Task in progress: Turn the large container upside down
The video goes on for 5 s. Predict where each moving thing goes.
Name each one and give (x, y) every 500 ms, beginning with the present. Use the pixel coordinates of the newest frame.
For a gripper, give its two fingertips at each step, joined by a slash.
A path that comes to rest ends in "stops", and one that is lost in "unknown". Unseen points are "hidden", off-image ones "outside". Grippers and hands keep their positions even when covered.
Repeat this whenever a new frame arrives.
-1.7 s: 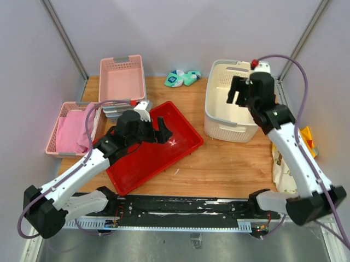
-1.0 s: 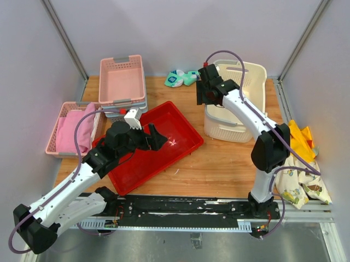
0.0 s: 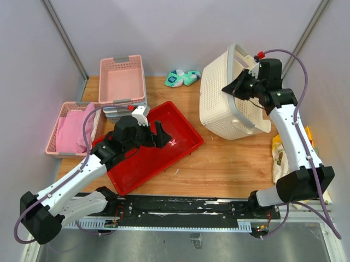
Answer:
large cream laundry basket: (231, 97) (223, 96) (237, 99) (239, 101) (233, 102) (234, 103) (239, 103) (248, 104) (247, 100) (241, 98) (233, 97)
robot's left gripper: (154, 134)/(170, 137) (158, 132)/(174, 135) (163, 129)/(178, 132) (170, 120)/(186, 121) (189, 107)/(204, 108) (201, 102)/(213, 102) (211, 102)/(218, 101) (227, 101)/(233, 99) (233, 99)/(238, 96) (240, 100)/(245, 98) (247, 98)/(250, 98)
robot's right gripper: (223, 90)/(224, 90) (231, 90)/(232, 92) (247, 98)/(260, 106) (258, 100)/(274, 107) (242, 94)/(257, 99) (248, 98)/(262, 105) (252, 99)/(264, 107) (262, 102)/(270, 111) (263, 100)/(270, 109) (264, 98)/(271, 109) (259, 128)/(269, 140)

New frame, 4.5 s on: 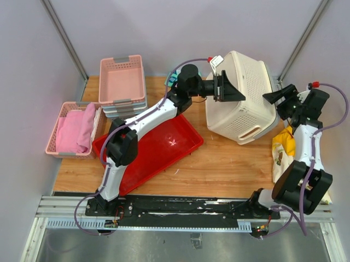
large cream laundry basket: (241, 98) (233, 97) (229, 99) (229, 99) (239, 99) (257, 100) (259, 100) (264, 98) stops
red plastic tray: (148, 147) (148, 147) (148, 147) (148, 147) (148, 147) (148, 147) (148, 147) (148, 147) (152, 146) (178, 144) (205, 141)
robot's left gripper: (241, 100)/(245, 98) (247, 98)/(250, 98) (220, 99)/(230, 100) (164, 122)/(180, 125) (135, 136)/(154, 139) (151, 144)/(168, 150) (162, 160)/(178, 170) (163, 164)/(177, 172) (171, 165)/(175, 167) (195, 152)/(197, 152) (221, 122)/(222, 121)
robot's right gripper: (264, 98)/(271, 109) (259, 128)/(269, 140) (260, 108)/(274, 117) (206, 97)/(221, 95) (188, 100)/(202, 97) (209, 102)/(225, 100) (215, 117)/(231, 113) (227, 107)/(243, 104) (225, 119)/(242, 117) (245, 115)/(264, 117) (268, 100)/(290, 104)

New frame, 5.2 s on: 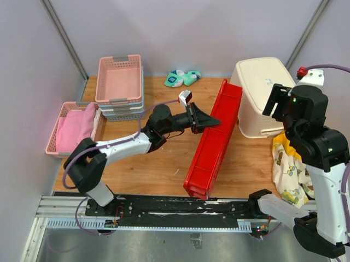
red plastic tray: (214, 140) (201, 151) (189, 153) (182, 151) (179, 154) (179, 160) (181, 157) (192, 140) (203, 112) (205, 112) (207, 112)
robot's left gripper: (220, 123)/(220, 121) (196, 130)/(193, 122) (169, 132)/(181, 124) (164, 125)/(180, 122) (154, 114)/(172, 112) (146, 120)/(165, 120) (153, 159)/(169, 158) (166, 140)/(182, 138) (179, 112)/(194, 110) (176, 104)/(193, 103) (143, 85)/(163, 85)
robot's right gripper: (270, 100)/(292, 104) (262, 107)/(283, 110) (236, 129)/(254, 129) (221, 147)/(236, 145) (224, 145)/(239, 144) (222, 146)/(237, 145) (211, 155)/(222, 157) (217, 130)/(220, 131) (222, 103)/(230, 105) (212, 109)/(226, 111) (219, 134)/(234, 134)

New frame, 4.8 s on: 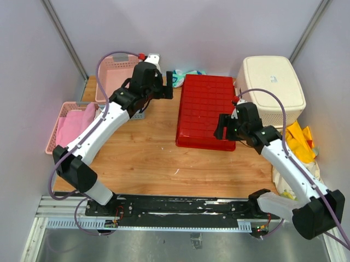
empty pink perforated basket: (119, 79) (119, 79) (118, 79) (118, 79) (117, 62) (152, 83) (174, 129) (184, 158) (188, 175) stops
robot's left gripper: (151, 88)/(171, 89) (141, 90)/(156, 91) (132, 86)/(150, 85) (138, 92)/(141, 92) (134, 72)/(135, 72) (147, 98)/(148, 98) (157, 145)/(157, 145) (163, 167)/(163, 167) (168, 173)/(168, 173) stops
robot's right gripper: (215, 133)/(230, 134) (220, 136)/(236, 136) (219, 137)/(234, 137) (220, 138)/(234, 138) (219, 138)/(233, 139) (225, 134)/(239, 135) (242, 114)/(259, 115) (219, 126)/(232, 116) (201, 159)/(202, 149) (198, 163)/(200, 156) (197, 164)/(197, 163)

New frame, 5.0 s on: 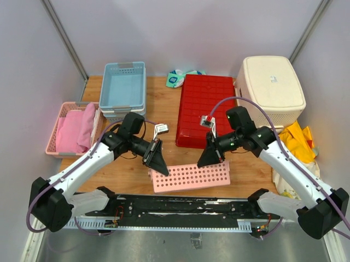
empty pink perforated basket: (190, 177) (186, 175) (180, 170) (174, 169) (174, 171) (174, 171) (192, 171) (213, 171) (229, 170) stops
robot's left gripper: (169, 173)/(169, 173) (170, 159)/(176, 160) (150, 121)/(165, 126) (142, 119)/(159, 122) (140, 139)/(158, 140) (141, 161)/(158, 159) (157, 168)/(172, 165) (186, 171)/(200, 169) (204, 165)/(217, 165) (188, 145)/(203, 148) (121, 105)/(140, 99)
robot's right gripper: (197, 164)/(197, 164) (194, 165)/(195, 165) (188, 151)/(188, 151) (187, 143)/(191, 146) (202, 137)/(214, 139) (219, 138)/(233, 139) (223, 139)/(238, 139) (224, 140)/(239, 141) (227, 138)/(241, 139) (228, 134)/(242, 134) (183, 161)/(194, 156)

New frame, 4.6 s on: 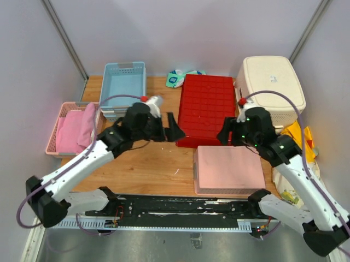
blue perforated basket: (124, 86) (124, 86) (123, 86) (123, 85) (137, 62) (158, 126) (168, 146) (163, 147) (154, 148) (132, 160) (123, 162)
white perforated basket: (125, 91) (125, 91) (125, 91) (126, 90) (137, 90) stops
robot's left gripper: (169, 134)/(185, 134) (122, 106)/(140, 101) (132, 87)/(148, 86) (143, 90)/(143, 90) (147, 65)/(147, 65) (155, 131)/(155, 131) (156, 146)/(156, 146) (147, 149)/(147, 149) (132, 157)/(130, 143) (102, 152)/(109, 135) (101, 135)/(117, 122)
robot's right gripper: (217, 136)/(230, 135) (183, 164)/(195, 159) (188, 161)/(201, 156) (197, 147)/(212, 143) (201, 146)/(215, 141) (221, 131)/(236, 130) (208, 137)/(222, 134) (193, 144)/(204, 141) (190, 146)/(200, 143) (180, 155)/(190, 153) (161, 165)/(171, 161)

